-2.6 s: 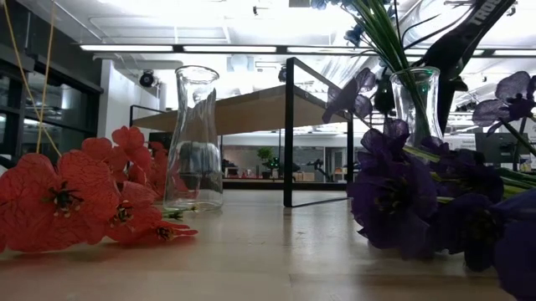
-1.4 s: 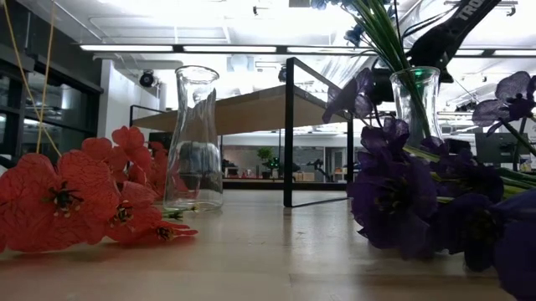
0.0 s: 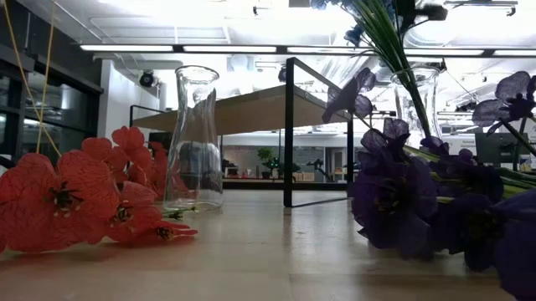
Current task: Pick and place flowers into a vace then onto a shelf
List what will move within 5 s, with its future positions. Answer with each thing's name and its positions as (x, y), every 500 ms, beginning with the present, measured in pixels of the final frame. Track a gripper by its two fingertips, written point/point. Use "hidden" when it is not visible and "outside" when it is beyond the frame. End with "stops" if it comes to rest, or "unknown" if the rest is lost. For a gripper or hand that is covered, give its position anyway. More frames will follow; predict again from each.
red rose with green stem and leaves: hidden hidden hidden (471, 10) (463, 28) (432, 23) (419, 22) (429, 24) (444, 28) (461, 36) (475, 48)
robot's right gripper: (389, 48)/(389, 48) outside outside outside outside (426, 8)/(426, 8) (413, 14)/(413, 15) (425, 15)/(425, 15) (439, 18)/(439, 18) (456, 24)/(456, 24) (472, 34)/(472, 34)

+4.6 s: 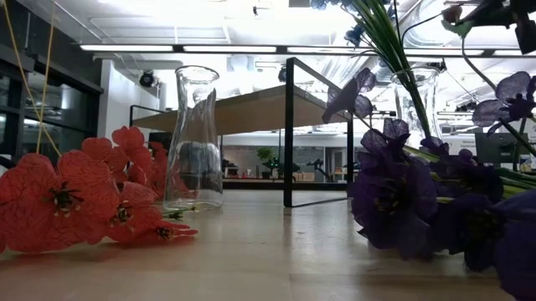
red rose with green stem and leaves: (463, 38) (476, 49) (451, 36) (442, 25) (441, 16) (439, 20) (435, 25) (426, 25) (422, 29) (421, 33) (421, 36)
robot's right gripper: (458, 26)/(458, 26) (472, 38)/(472, 38) (446, 31)/(446, 31) outside outside outside outside outside outside outside outside

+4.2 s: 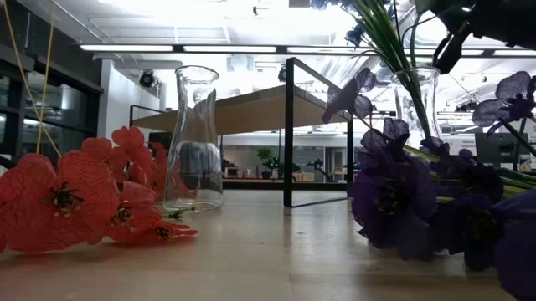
red rose with green stem and leaves: (421, 32) (421, 35) (421, 37) (421, 40) (424, 48) (426, 47) (429, 43) (432, 42) (434, 40) (434, 40) (424, 49)
robot's right gripper: outside outside (413, 3)/(413, 3) (415, 3)/(413, 7) outside/(413, 9) outside/(418, 2) outside outside outside outside outside

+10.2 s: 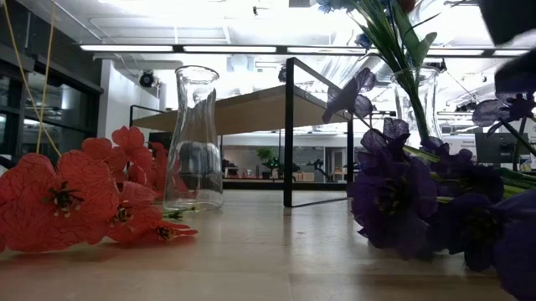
purple flower bunch: (448, 191) (444, 195) (441, 199) (442, 196) (442, 195) (435, 194) (424, 192) (384, 121) (272, 5) hidden hidden
robot's right gripper: outside outside outside outside outside outside outside outside outside/(486, 0) outside outside

